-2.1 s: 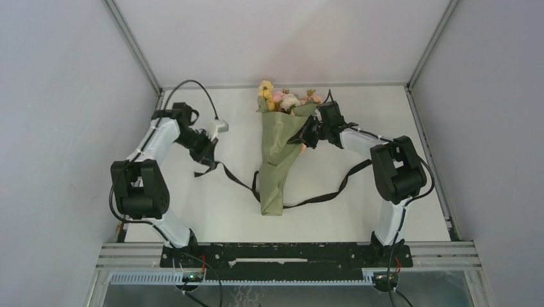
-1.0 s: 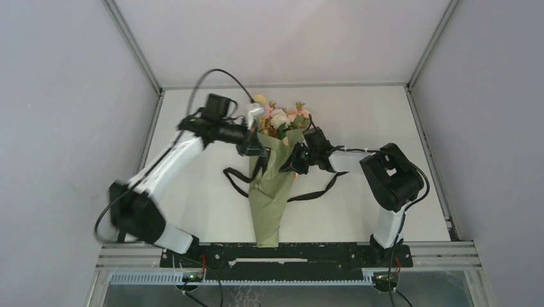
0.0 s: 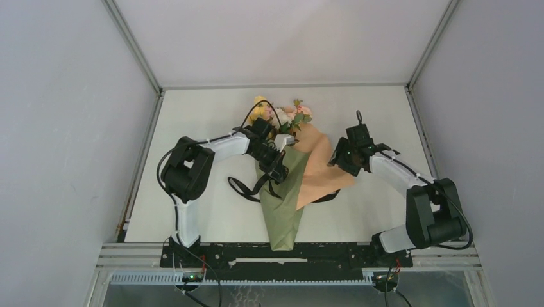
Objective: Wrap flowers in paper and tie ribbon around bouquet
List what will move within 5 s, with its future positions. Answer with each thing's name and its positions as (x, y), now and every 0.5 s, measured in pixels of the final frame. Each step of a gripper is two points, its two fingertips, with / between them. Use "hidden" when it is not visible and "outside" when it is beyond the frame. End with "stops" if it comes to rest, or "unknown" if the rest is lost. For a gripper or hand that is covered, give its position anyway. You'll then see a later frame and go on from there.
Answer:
green and peach wrapping paper: (298, 179) (287, 182) (276, 186) (268, 188) (268, 188) (268, 188) (268, 187) (267, 187) (265, 188) (266, 188) (272, 186)
robot's left gripper: (283, 181)/(283, 181) (278, 167)/(278, 167) (264, 173)/(266, 174) (264, 175)/(268, 179) (267, 178)/(275, 186) (271, 169)/(279, 177) (273, 165)/(282, 173) (266, 159)/(278, 164) (274, 165)/(282, 170) (284, 177)/(284, 177) (287, 186)/(287, 186)
robot's right gripper: (329, 165)/(342, 171) (295, 168)/(297, 169) (279, 167)/(282, 169) (271, 160)/(275, 163) (269, 163)/(272, 165) (270, 163)/(272, 165) (270, 164)/(272, 165) (268, 164)/(270, 166) (267, 165)/(269, 166) (267, 161)/(269, 163) (279, 146)/(285, 150)

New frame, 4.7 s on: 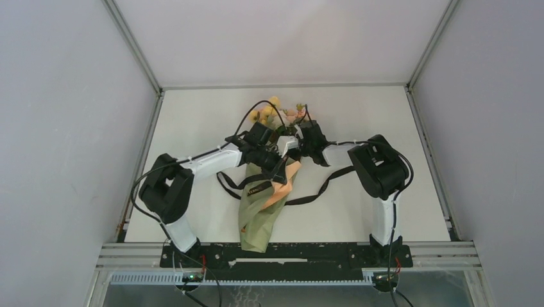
green and peach wrapping paper: (267, 188) (277, 185) (278, 184) (270, 189) (270, 190) (271, 189) (271, 189) (269, 191) (268, 190) (270, 190) (275, 189)
robot's left gripper: (286, 183)/(286, 183) (288, 185)/(288, 185) (286, 178)/(286, 178) (281, 168)/(281, 168) (283, 184)/(283, 184) (281, 193)/(281, 193) (281, 193)/(281, 193) (278, 187)/(278, 187) (279, 175)/(279, 175) (285, 172)/(285, 172) (293, 184)/(293, 184)
robot's right gripper: (270, 156)/(275, 160) (292, 140)/(300, 146) (291, 149)/(296, 153) (270, 148)/(273, 154) (277, 141)/(282, 150) (288, 140)/(300, 149) (306, 163)/(318, 169) (293, 169)/(293, 169) (263, 165)/(263, 165) (257, 160)/(259, 162) (292, 138)/(298, 143)

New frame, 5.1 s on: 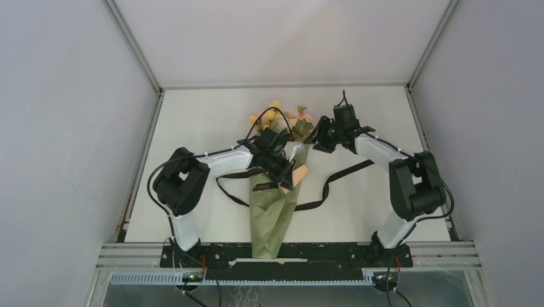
black ribbon: (289, 185) (283, 187) (273, 188) (270, 188) (267, 187) (268, 187) (268, 186) (268, 186) (269, 186) (273, 188) (289, 201)
robot's left gripper: (293, 189)/(293, 189) (294, 191)/(294, 191) (295, 190)/(295, 190) (295, 186)/(299, 189) (292, 179)/(297, 182) (283, 176)/(287, 181) (259, 177)/(264, 187) (256, 189)/(256, 189) (254, 185)/(254, 185) (284, 209)/(284, 209) (304, 208)/(299, 229)
robot's right gripper: (304, 142)/(313, 147) (323, 171)/(336, 177) (307, 176)/(307, 176) (294, 166)/(294, 166) (297, 173)/(297, 173) (298, 175)/(298, 175) (295, 176)/(295, 176) (296, 177)/(296, 177) (296, 178)/(296, 178) (291, 174)/(291, 174) (289, 175)/(289, 175)

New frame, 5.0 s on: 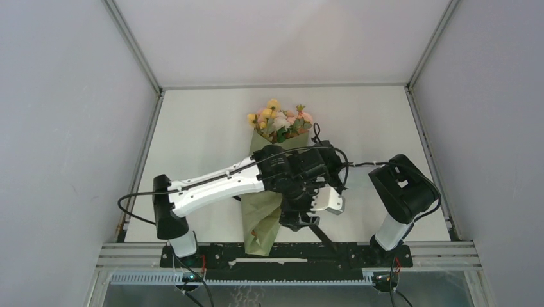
black ribbon: (291, 202) (293, 198) (287, 194) (281, 193) (280, 197) (280, 197) (281, 198) (284, 200) stops
robot's left gripper: (301, 208)/(297, 229) (251, 198)/(252, 209) (275, 213)/(274, 225) (280, 213)/(279, 225) (281, 213)/(280, 225) (281, 214)/(281, 225) (282, 214)/(282, 226) (283, 215)/(282, 227) (283, 215)/(282, 227) (282, 214)/(281, 226) (276, 187)/(274, 207)
robot's right gripper: (289, 175)/(289, 175) (288, 174)/(288, 174) (278, 159)/(278, 159) (259, 159)/(259, 159) (260, 161)/(273, 159) (312, 185)/(325, 186) (303, 215)/(316, 216) (299, 216)/(299, 216) (306, 213)/(306, 213) (296, 187)/(296, 187) (294, 191)/(294, 191)

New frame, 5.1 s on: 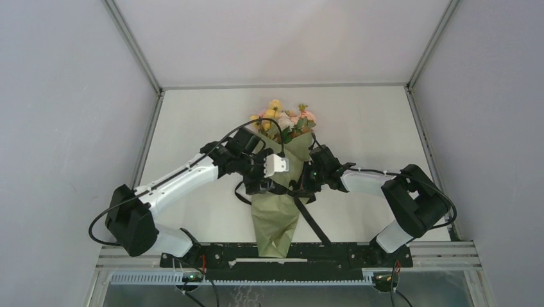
robot's left gripper: (266, 172)/(266, 192) (259, 180)/(260, 189) (259, 191)/(259, 191) (241, 203)/(240, 214) (270, 187)/(271, 207) (275, 192)/(276, 197) (277, 186)/(277, 186) (277, 180)/(277, 180) stops
robot's right gripper: (293, 190)/(293, 190) (293, 190)/(293, 190) (288, 181)/(288, 181) (284, 178)/(284, 178) (281, 177)/(281, 177) (280, 174)/(280, 174) (278, 171)/(278, 171) (275, 186)/(278, 187) (282, 180)/(290, 182) (278, 188)/(279, 188) (279, 190)/(281, 190)

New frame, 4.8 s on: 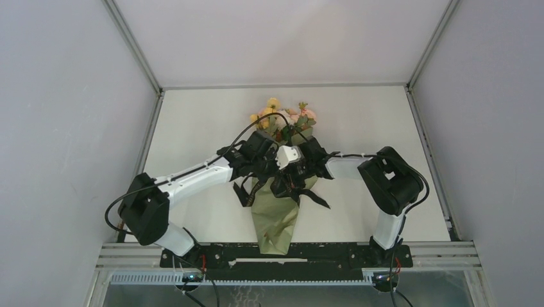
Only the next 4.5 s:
black ribbon: (279, 191) (281, 189) (281, 188) (269, 184) (263, 182) (262, 181) (262, 181) (262, 181) (265, 182) (269, 183)
robot's left gripper: (276, 175)/(276, 175) (276, 177)/(276, 177) (276, 176)/(276, 176) (276, 170)/(276, 170) (277, 167)/(277, 167) (276, 166)/(276, 166) (273, 165)/(273, 165) (272, 165)/(272, 165) (268, 164)/(273, 169) (245, 171)/(253, 186)
robot's right gripper: (276, 194)/(277, 194) (287, 178)/(290, 179) (295, 169)/(298, 169) (279, 181)/(282, 180) (281, 176)/(286, 175) (277, 172)/(284, 170) (276, 168)/(281, 167) (273, 173)/(273, 173) (273, 192)/(273, 192) (277, 190)/(277, 190)

